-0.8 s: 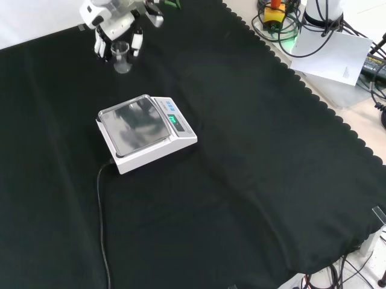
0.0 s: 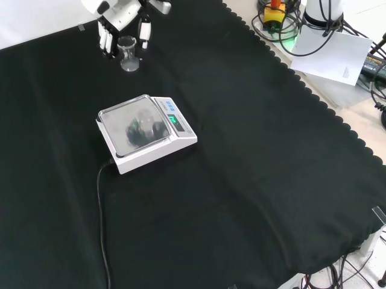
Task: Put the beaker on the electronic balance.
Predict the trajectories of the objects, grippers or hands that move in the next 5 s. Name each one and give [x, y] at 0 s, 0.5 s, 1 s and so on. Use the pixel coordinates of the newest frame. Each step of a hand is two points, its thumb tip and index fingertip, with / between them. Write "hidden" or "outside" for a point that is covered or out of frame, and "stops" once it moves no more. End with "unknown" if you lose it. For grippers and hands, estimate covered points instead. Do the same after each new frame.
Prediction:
clear glass beaker: [128, 54] [140, 76] [147, 97] [140, 111] [132, 115] [130, 114] [131, 113] stops
white and black robot hand: [142, 51]/[115, 54] [152, 74]/[129, 79] [159, 95]/[139, 101] [151, 111]/[131, 116] [142, 115]/[123, 119] [141, 114]/[121, 117] [141, 113]/[122, 116] [141, 113]/[122, 115] [141, 112]/[119, 116] [145, 115]/[113, 121] [149, 115]/[103, 124]

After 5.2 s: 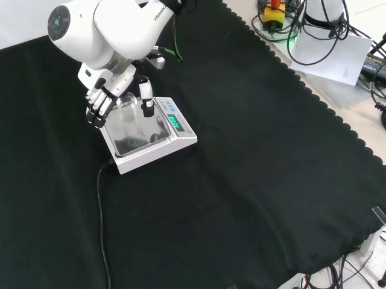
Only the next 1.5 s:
white and black robot hand: [148, 114]/[98, 125] [145, 107]/[95, 117] [142, 92]/[88, 97] [148, 57]/[98, 59]

